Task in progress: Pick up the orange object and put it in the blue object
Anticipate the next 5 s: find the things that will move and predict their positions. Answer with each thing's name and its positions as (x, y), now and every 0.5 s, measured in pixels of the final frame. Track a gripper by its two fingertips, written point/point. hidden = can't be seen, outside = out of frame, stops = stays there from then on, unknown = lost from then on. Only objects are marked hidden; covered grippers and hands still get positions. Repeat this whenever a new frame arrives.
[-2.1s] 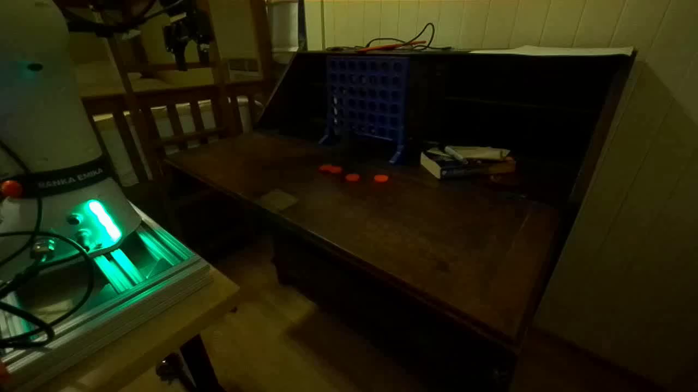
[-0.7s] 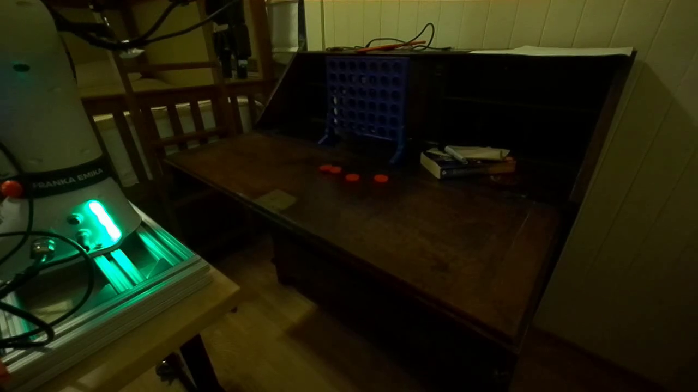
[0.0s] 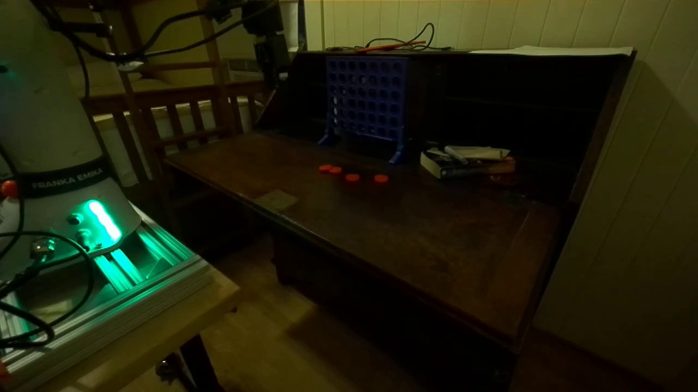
gripper: (286, 91)/(274, 89) (287, 93)/(276, 91) (298, 91)/(287, 91) (315, 110)/(302, 107) (317, 137)/(304, 131) (322, 156)/(309, 147) (317, 157)/(304, 145) (326, 162)/(311, 150) (326, 164)/(311, 152) (329, 164)/(313, 153) (323, 167)/(306, 154)

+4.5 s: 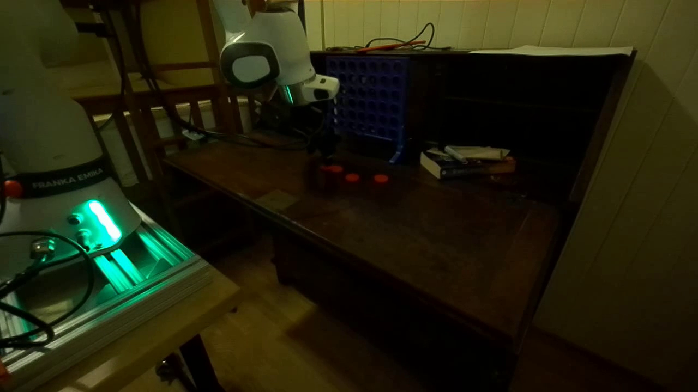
orange game disc: (326, 168) (321, 166) (316, 164) (311, 162) stops
orange game disc: (335, 170) (329, 168) (324, 166) (318, 164) (318, 164) (318, 164) (318, 164) (310, 166) (309, 172) stops
gripper: (329, 164)/(312, 153) (324, 166)/(308, 154) (313, 170)/(298, 156) (309, 156)/(293, 142) (310, 153)/(294, 139) (317, 154)/(301, 141) (319, 159)/(302, 146) (324, 166)/(307, 154) (329, 167)/(312, 155) (332, 166)/(314, 154) (329, 166)/(309, 157)

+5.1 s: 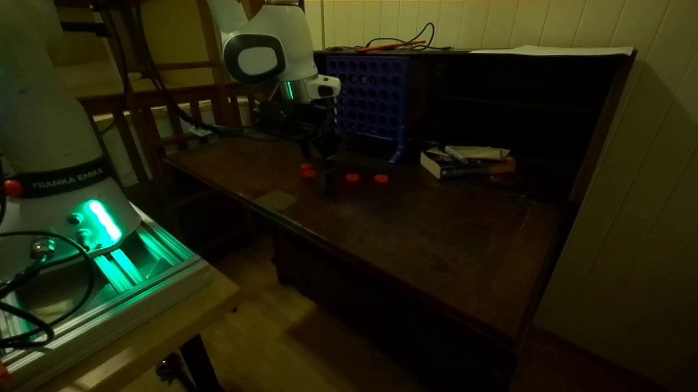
orange game disc: (308, 167) (308, 167) (307, 167) (307, 168) (306, 169) (307, 162) (318, 136) (331, 105) (346, 73) (348, 52) (348, 42)
gripper: (328, 166)/(309, 158) (325, 166)/(306, 159) (320, 166)/(302, 161) (315, 166)/(303, 163) (313, 166)/(305, 164) (316, 160)/(308, 157) (327, 134)/(319, 132) (342, 100)/(335, 99) (355, 68)/(348, 67) (355, 45)/(347, 44) (356, 37)/(348, 36)

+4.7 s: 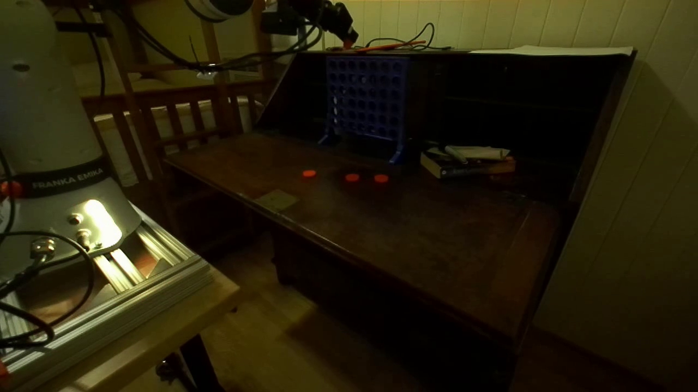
orange game disc: (348, 44) (348, 41) (349, 38) (351, 37) (356, 39) (361, 43) (364, 50) stops
gripper: (355, 39)/(347, 38) (356, 37)/(348, 36) (355, 32)/(346, 31) (357, 31)/(348, 30) (361, 32)/(352, 31) (367, 38)/(358, 37) (371, 43)/(362, 42) stops

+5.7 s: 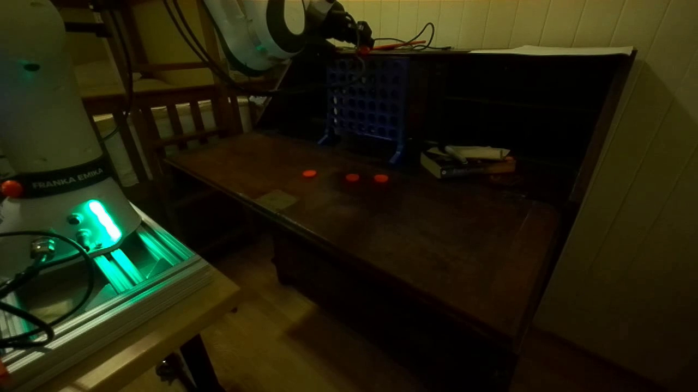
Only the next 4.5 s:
orange game disc: (364, 51) (363, 53) (363, 55) (362, 57) (362, 60) (361, 116) (361, 128) stops
gripper: (371, 45)/(361, 44) (370, 47)/(360, 46) (369, 49)/(360, 49) (369, 52)/(360, 51) (371, 52)/(358, 51) (375, 51)/(350, 48) (377, 33)/(351, 31) (370, 25)/(344, 21) (367, 37)/(342, 36) (352, 62)/(328, 63)

